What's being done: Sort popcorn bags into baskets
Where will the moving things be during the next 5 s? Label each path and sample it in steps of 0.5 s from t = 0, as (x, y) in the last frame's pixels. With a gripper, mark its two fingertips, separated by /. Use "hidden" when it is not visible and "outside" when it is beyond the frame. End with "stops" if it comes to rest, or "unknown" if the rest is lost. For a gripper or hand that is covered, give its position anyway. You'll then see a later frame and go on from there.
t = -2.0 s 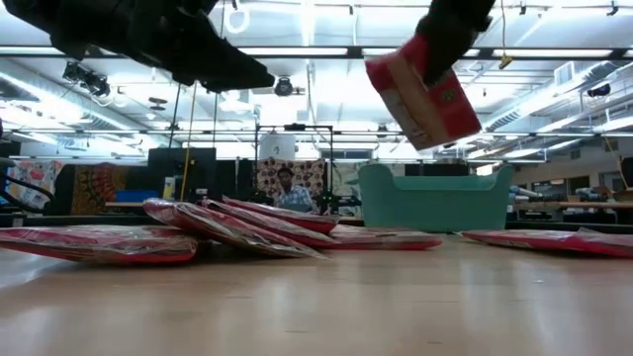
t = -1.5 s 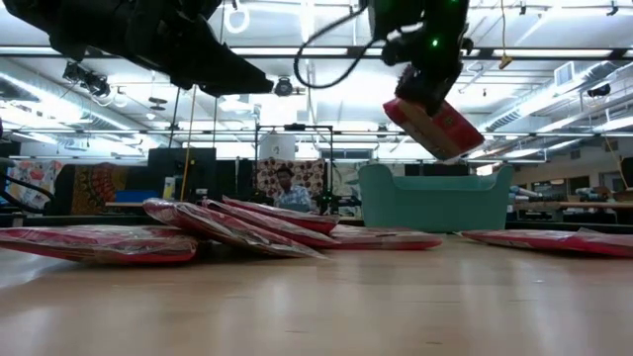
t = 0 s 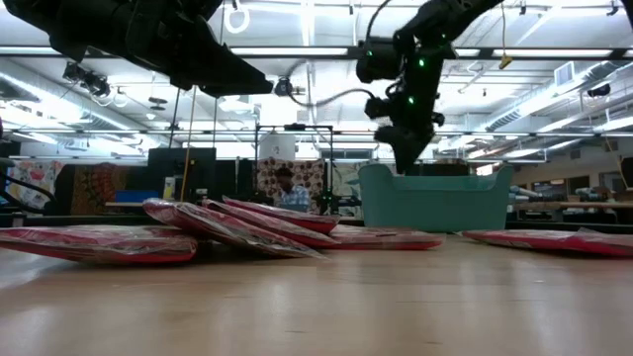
red popcorn bag: (228, 229) (228, 229) (228, 229) (228, 229) (228, 229) (228, 229) (229, 229) (219, 198) (256, 118) (358, 82) (383, 108)
red popcorn bag: (282, 216) (282, 216) (282, 216) (282, 216) (282, 216) (282, 216) (282, 216) (287, 216) (295, 217) stops
red popcorn bag: (272, 225) (272, 225) (272, 225) (272, 225) (272, 225) (272, 225) (272, 225) (276, 227) (281, 232) (279, 237) (279, 237)
red popcorn bag: (97, 244) (97, 244) (97, 244) (97, 244) (97, 244) (97, 244) (95, 245) (106, 246) (122, 248) stops
robot's left gripper: (271, 87)/(266, 80) (270, 91)/(265, 84) (271, 88)/(266, 80) (257, 140)/(254, 132) (212, 162)/(199, 157) (178, 165)/(149, 180) (194, 192)/(158, 225) (179, 214)/(176, 217) (171, 77)/(166, 74) (322, 96)/(322, 95) (349, 109)/(350, 110)
robot's right gripper: (399, 173)/(407, 167) (373, 128)/(382, 127) (407, 145)/(412, 141) (401, 132)/(407, 122) (380, 141)/(382, 134) (366, 142)/(368, 135) (357, 135)/(360, 128) (356, 134)/(359, 127) (409, 90)/(413, 85) (422, 67)/(431, 60) (466, 127)/(471, 121)

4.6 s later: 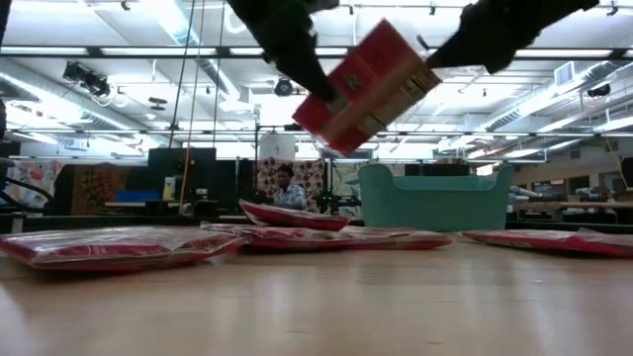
red popcorn bag: (367, 89) (387, 113) hidden hidden hidden hidden hidden hidden hidden hidden hidden
red popcorn bag: (295, 217) (295, 217) (295, 217) (295, 217) (295, 217) (295, 217) (295, 217) (295, 217) (296, 218) (296, 218) (308, 194)
robot's left gripper: (331, 100)/(331, 100) (359, 112)/(360, 113) (395, 136)/(397, 137) (388, 143)/(395, 143) (402, 112)/(414, 109) (356, 115)/(360, 112) (292, 145)/(285, 148) (253, 190)/(237, 208) (269, 193)/(249, 216) (278, 216)/(259, 236) (278, 200)/(277, 201)
robot's right gripper: (426, 66)/(435, 58) (472, 137)/(478, 131) (484, 132)/(488, 124) (478, 122)/(483, 115) (481, 125)/(485, 118) (480, 125)/(485, 119) (474, 122)/(479, 115) (469, 122)/(474, 115) (464, 123)/(469, 116) (452, 121)/(457, 113) (439, 111)/(444, 103)

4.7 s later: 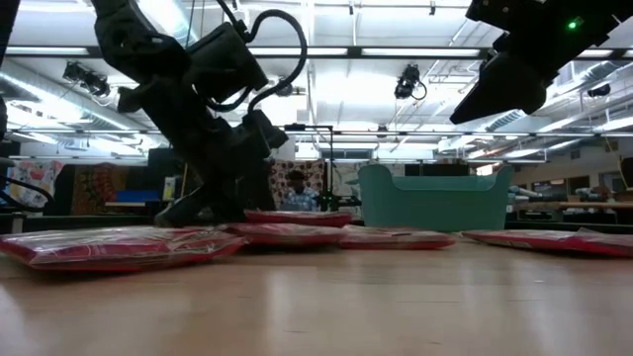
red popcorn bag: (297, 219) (316, 177) (315, 167) (325, 151) (339, 138) (374, 75) (423, 100) (447, 132) (437, 168) (403, 180) (413, 196)
robot's left gripper: (276, 222)/(264, 236) (286, 176)/(285, 177) (281, 167)/(281, 167) (294, 152)/(294, 153) (292, 127)/(290, 130) (273, 94)/(273, 95) (262, 86)/(260, 85) (238, 59)/(237, 56) (238, 62)/(236, 59) (237, 65)/(235, 63) (237, 67)/(235, 64)
robot's right gripper: (452, 121)/(457, 113) (409, 97)/(413, 90) (340, 92)/(344, 85) (347, 134)/(346, 126) (361, 123)/(361, 122) (381, 59)/(382, 59) (423, 76)/(425, 75) (448, 112)/(449, 111) (430, 158)/(434, 157) (377, 156)/(389, 160) (393, 159)/(407, 162)

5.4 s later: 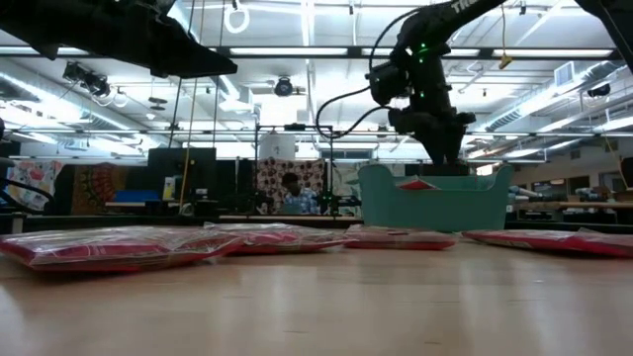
red popcorn bag: (556, 241) (556, 241) (556, 241) (556, 241) (556, 241) (556, 241) (557, 241) (558, 241) (553, 238) (527, 214) (514, 218)
robot's left gripper: (237, 68)/(235, 65) (237, 67)/(235, 65) (236, 72)/(233, 70) (234, 77)/(232, 75) (234, 78)/(232, 75) (234, 77)/(232, 75) (233, 81)/(231, 79) stops
robot's right gripper: (441, 169)/(453, 167) (411, 193)/(425, 192) (402, 169)/(415, 170) (405, 156)/(415, 156) (459, 185)/(471, 179) (508, 211)/(515, 193) (489, 225)/(498, 206) (525, 251)/(531, 229) (532, 251)/(532, 246) (516, 201)/(516, 201) (484, 131)/(484, 131)

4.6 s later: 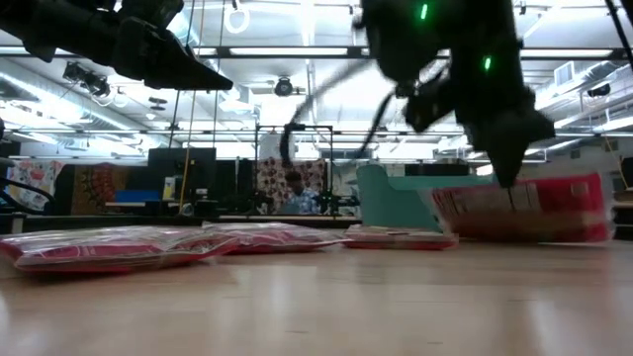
red popcorn bag: (520, 209) (513, 220) (505, 231) (502, 235) (502, 235) (503, 224) (490, 183) (446, 124) (435, 155) (433, 179) (432, 186)
robot's right gripper: (509, 186)/(508, 185) (482, 124)/(482, 124) (449, 153)/(454, 151) (465, 224)/(474, 211) (468, 243)/(475, 225) (487, 245)/(486, 243) (476, 170)/(476, 169) (429, 112)/(429, 111) (434, 150)/(434, 149) (421, 181)/(420, 180) (425, 176)/(417, 166)

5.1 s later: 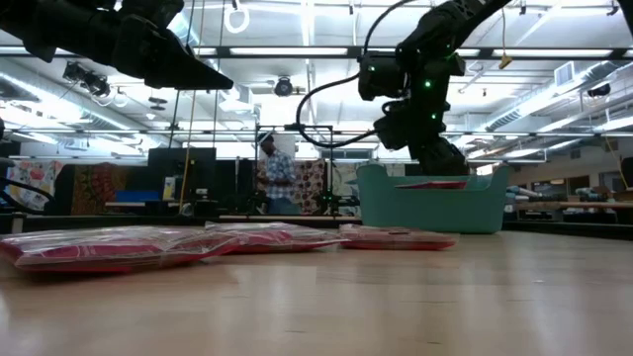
red popcorn bag: (115, 249) (115, 249) (115, 249) (115, 249) (115, 249) (115, 249) (129, 248) (155, 242) (169, 220) (198, 158) (231, 138)
robot's left gripper: (232, 84)/(230, 82) (232, 83)/(230, 82) (234, 78)/(231, 76) (234, 111)/(227, 103) (157, 161)/(134, 147) (131, 188)/(58, 197) (107, 229)/(19, 265) (105, 240)/(69, 260) (92, 206)/(91, 206) (175, 130)/(175, 130) (233, 82)/(233, 82)
robot's right gripper: (424, 173)/(415, 160) (392, 145)/(392, 134) (424, 182)/(424, 178) (403, 201)/(401, 188) (330, 154)/(335, 143) (337, 158)/(341, 147) (339, 162)/(343, 151) (338, 161)/(343, 151) (329, 143)/(333, 134) (303, 86)/(304, 86) (300, 84)/(301, 86)

